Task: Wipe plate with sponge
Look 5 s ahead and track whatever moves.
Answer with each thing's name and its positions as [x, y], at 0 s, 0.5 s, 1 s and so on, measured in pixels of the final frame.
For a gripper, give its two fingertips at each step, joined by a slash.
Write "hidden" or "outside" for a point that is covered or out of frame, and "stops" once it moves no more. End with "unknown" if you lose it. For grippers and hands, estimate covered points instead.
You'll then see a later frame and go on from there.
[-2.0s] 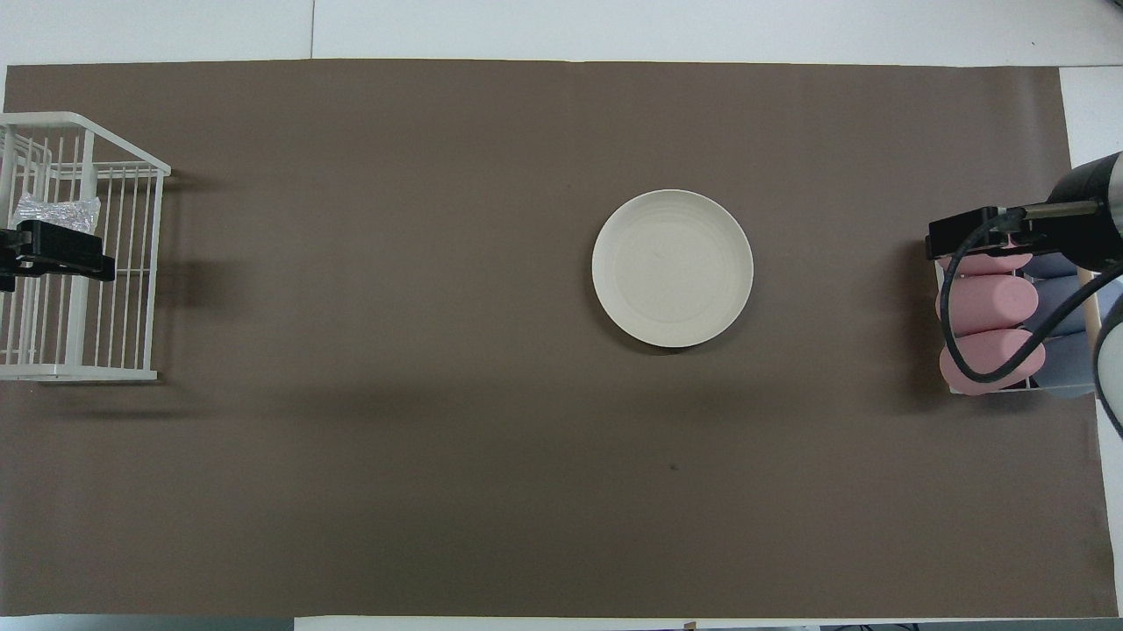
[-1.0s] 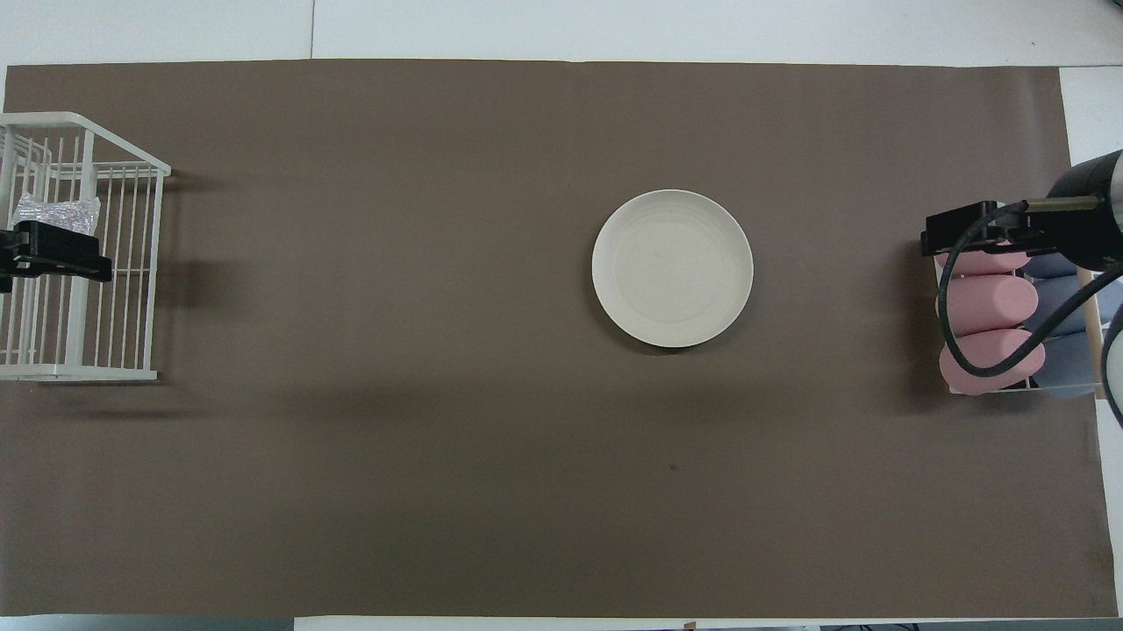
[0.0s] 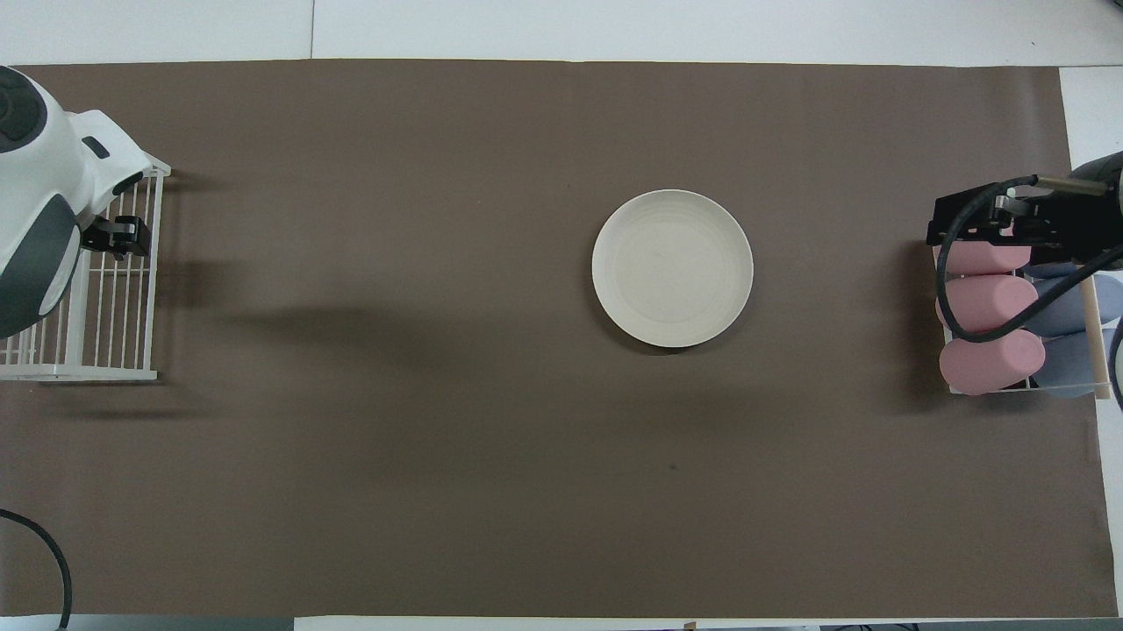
silver mesh sponge: hidden hidden hidden hidden hidden [100, 244] [169, 220] [277, 241] [451, 290] [483, 301] [495, 312]
robot's left gripper: [107, 252]/[5, 242] [109, 243]/[15, 222] [90, 234]/[31, 220] [66, 226]/[63, 225] [49, 213]/[46, 213] [98, 219]/[95, 219] [125, 194]/[123, 195] [250, 231]/[250, 233] [401, 279]/[401, 281] [439, 297]/[440, 297] [454, 302]/[454, 302]
robot's right gripper: [1033, 250]/[935, 232] [1026, 267]/[934, 230] [996, 297]/[933, 220] [970, 299]/[937, 206] [914, 295]/[892, 198] [908, 298]/[891, 202] [897, 302]/[880, 206] [843, 311]/[823, 215] [734, 322]/[711, 225] [580, 357]/[568, 262] [529, 350]/[514, 258]

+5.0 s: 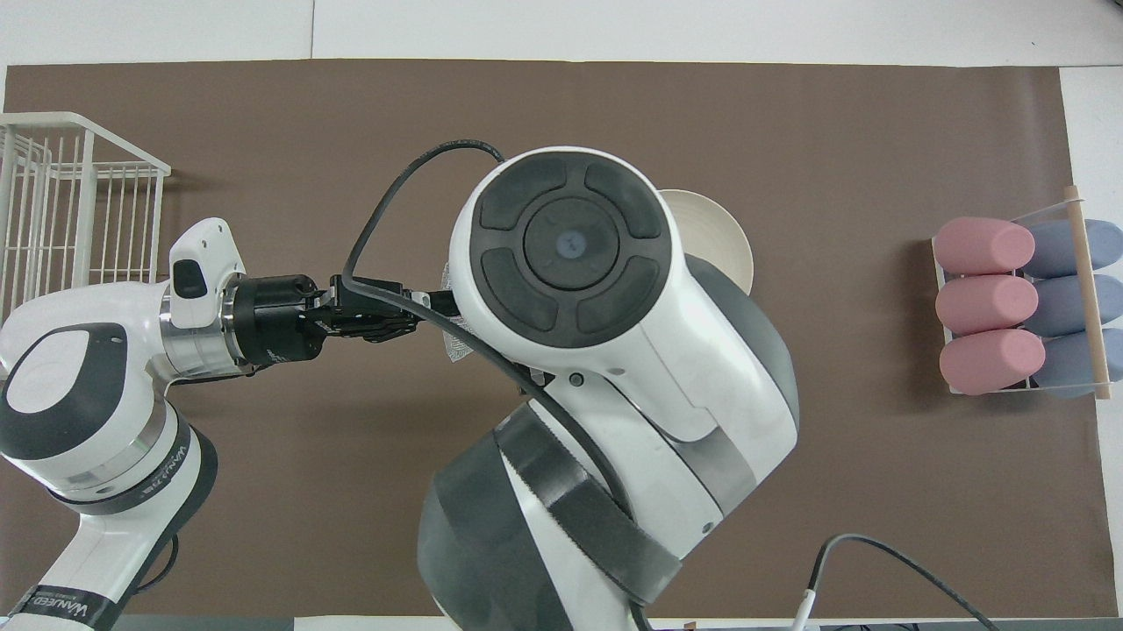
silver mesh sponge: [495, 312] hidden [498, 310] [545, 288] [658, 265] [701, 279] [685, 287] [678, 278] [702, 266] [687, 268] [662, 269]
robot's left gripper: [454, 301]/[454, 302] [454, 301]/[454, 302] [454, 302]/[455, 303] [453, 317]/[453, 328] [407, 346]/[386, 360] [314, 349]/[280, 357] [233, 342]/[181, 344] [211, 334]/[152, 342] [208, 321]/[148, 329] stops
robot's right gripper: [529, 350]/[514, 258] [528, 358]/[514, 272] [521, 322]/[517, 308] [569, 284]/[566, 276] [714, 250]/[710, 244] [725, 269]/[723, 263] [702, 272]/[700, 267] [658, 281]/[656, 276] [720, 258]/[718, 252] [704, 259]/[703, 254] [663, 266]/[661, 261]

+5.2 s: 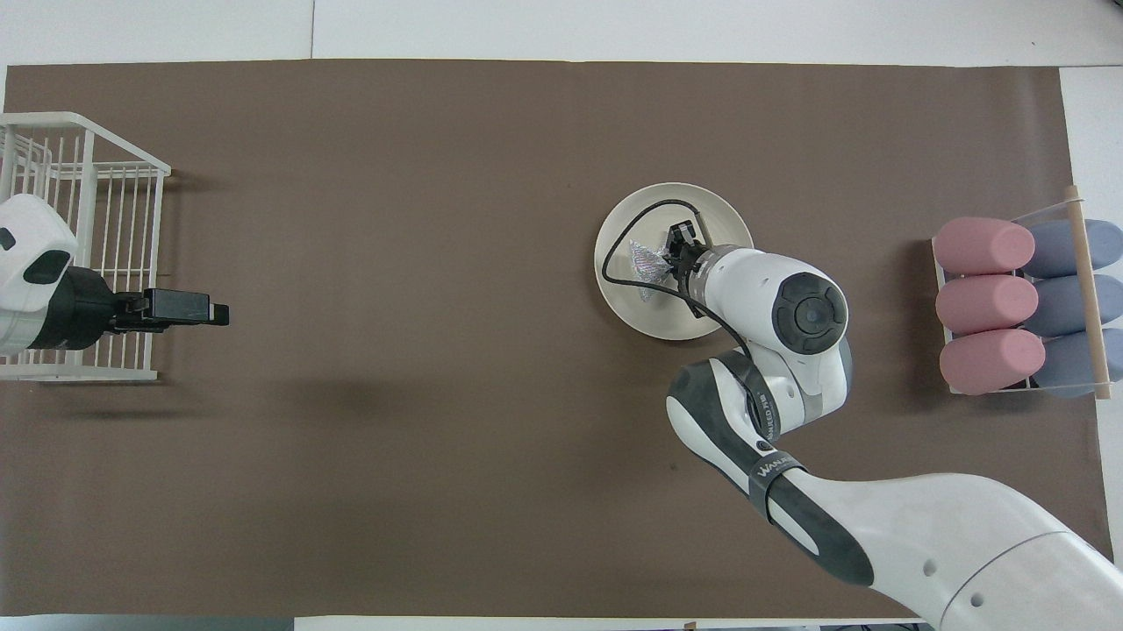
silver mesh sponge: [654, 266] [674, 260] [679, 260] [687, 268] [625, 280] [561, 284] [547, 282] [547, 282] [547, 282] [547, 281] [524, 287]
robot's left gripper: [218, 315]/[156, 323] [220, 310]/[157, 318] [217, 307]/[155, 315] [219, 308]/[157, 320] [292, 299]/[249, 326] [371, 281]/[349, 316] [453, 268]/[438, 299] [517, 267]/[492, 296] [531, 272]/[528, 277] [531, 274]/[530, 276] [504, 278]/[503, 280]
robot's right gripper: [671, 262]/[669, 257] [690, 254]/[688, 249] [707, 249]/[704, 243] [721, 261]/[718, 254] [649, 287]/[647, 279] [581, 284]/[579, 276] [577, 282]/[575, 274] [574, 279]/[573, 271] [574, 278]/[573, 270] [579, 288]/[573, 262] [660, 283]/[631, 196]

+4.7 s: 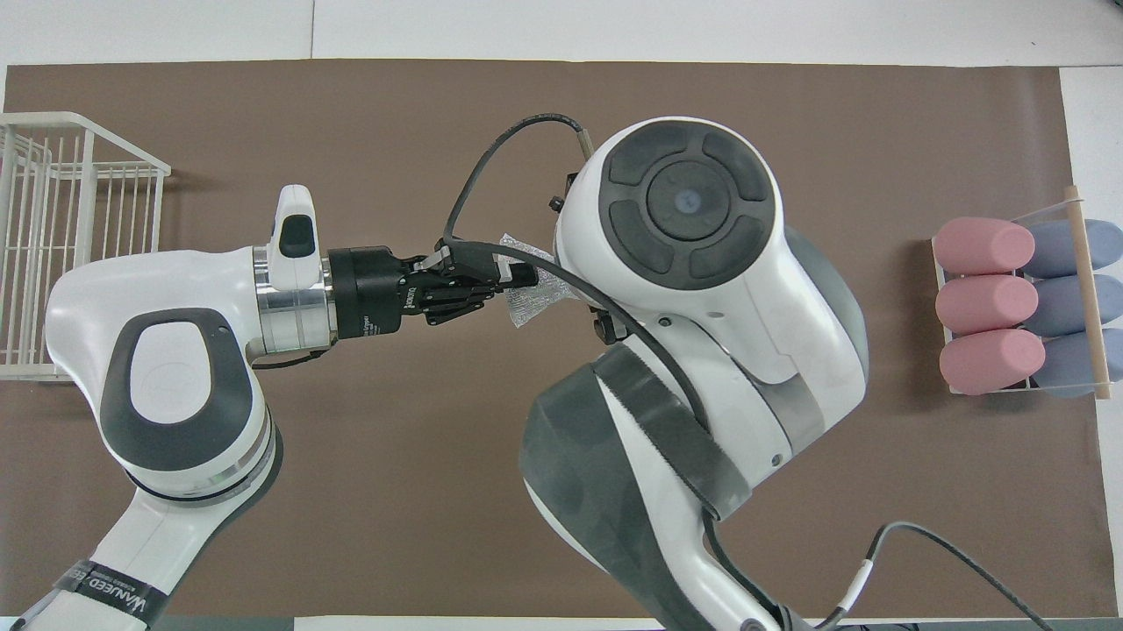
silver mesh sponge: [547, 280] [499, 293] [312, 333] [196, 340] [37, 345] hidden hidden hidden hidden hidden [39, 296]
robot's left gripper: [529, 274]/[528, 275] [444, 296]/[443, 298] [292, 326]/[290, 327] [169, 330]/[165, 331] [26, 326]/[21, 327] outside [4, 278]/outside [42, 290]/[38, 289] [59, 295]/[28, 289] [92, 296]/outside [89, 271]/outside
robot's right gripper: [597, 293]/[584, 236] [709, 274]/[667, 190] [944, 241]/[854, 195] [1106, 233]/[998, 235] outside/[1052, 275] outside/[1038, 301] outside/[1027, 320] stops

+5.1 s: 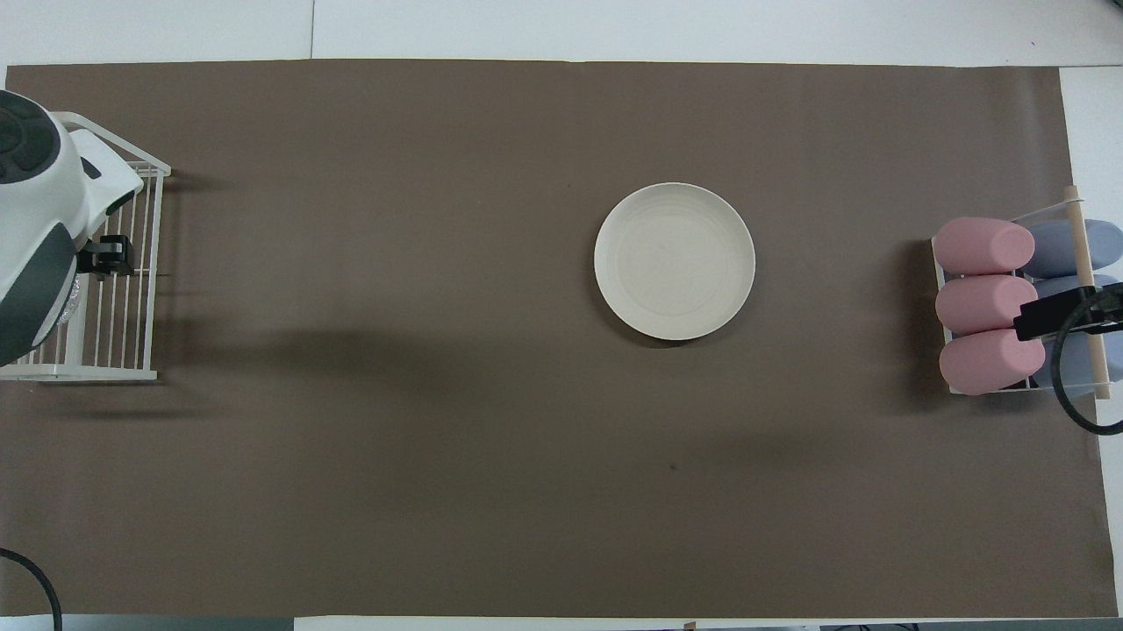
robot's left gripper: [87, 267]/outside [113, 278]/[7, 297] [141, 278]/[41, 299] stops

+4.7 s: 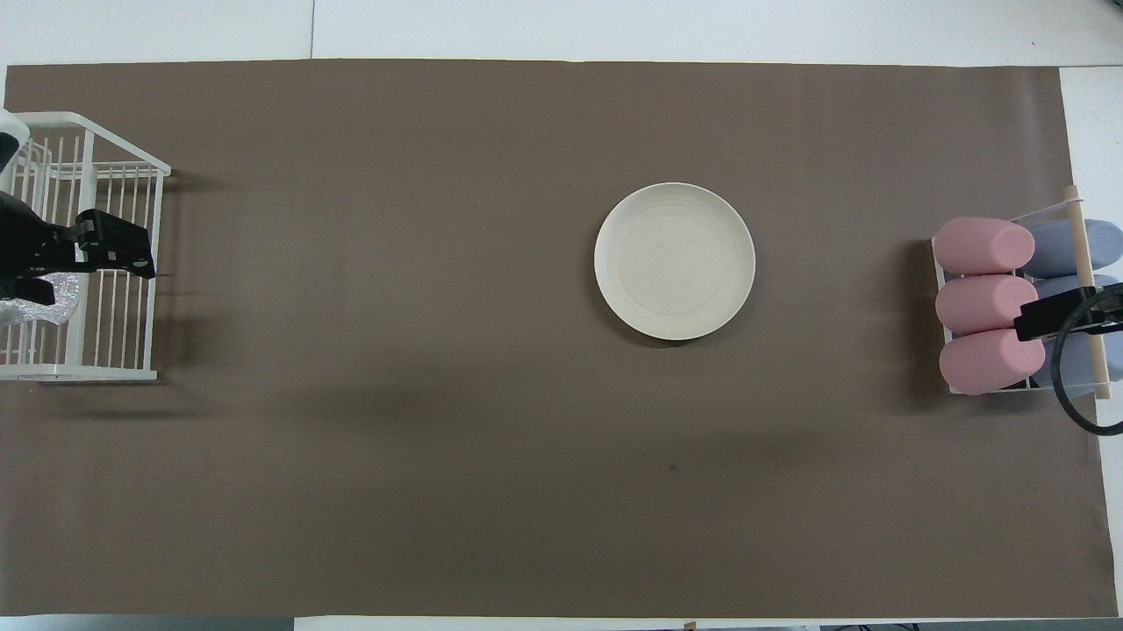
robot's left gripper: [141, 269]/[46, 294] [141, 269]/[45, 294] [127, 267]/[31, 294] [106, 265]/[11, 295] stops

